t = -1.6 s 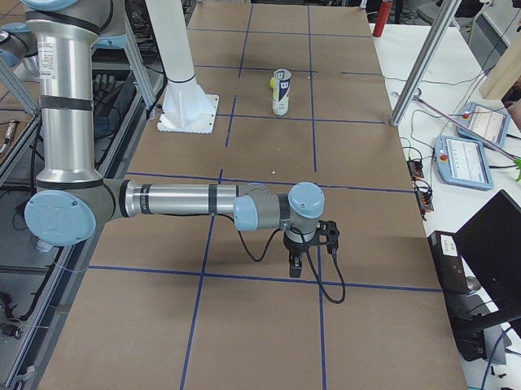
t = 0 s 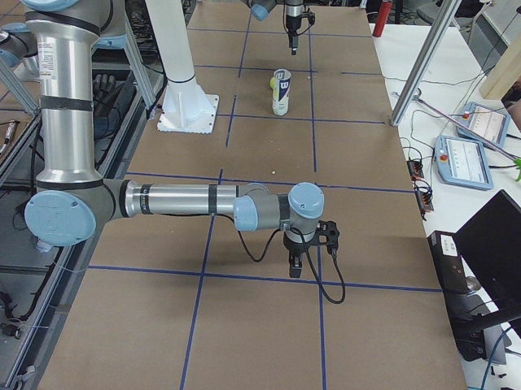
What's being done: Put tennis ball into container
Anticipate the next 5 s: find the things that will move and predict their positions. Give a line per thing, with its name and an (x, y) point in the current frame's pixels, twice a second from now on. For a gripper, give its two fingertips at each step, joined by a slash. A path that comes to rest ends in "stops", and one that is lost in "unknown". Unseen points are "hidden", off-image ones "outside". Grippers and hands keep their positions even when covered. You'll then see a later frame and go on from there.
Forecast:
yellow tennis ball: (276, 83) (276, 83) (276, 83) (276, 81) (275, 78) (276, 75) (280, 68) (285, 61) (285, 63) (285, 66) (284, 68)
robot's left gripper: (289, 49)/(291, 56) (278, 68)/(281, 76) (274, 75)/(278, 84) (274, 79)/(277, 88) (273, 82)/(276, 89) (275, 72)/(277, 78) (276, 56)/(282, 61) (280, 62)/(289, 66) (280, 66)/(288, 70) (280, 68)/(289, 73) (279, 70)/(288, 74)

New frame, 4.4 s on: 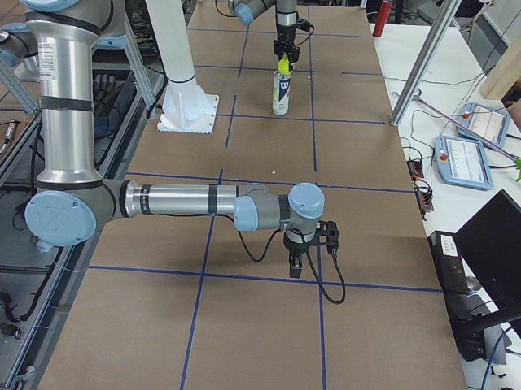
yellow tennis ball: (285, 66) (284, 67) (283, 70) (282, 74) (282, 79) stops
robot's left gripper: (280, 68)/(289, 72) (279, 69)/(288, 74) (279, 70)/(287, 74) (277, 67)/(288, 73) (286, 53)/(294, 59) (303, 21)/(304, 29) outside outside stops

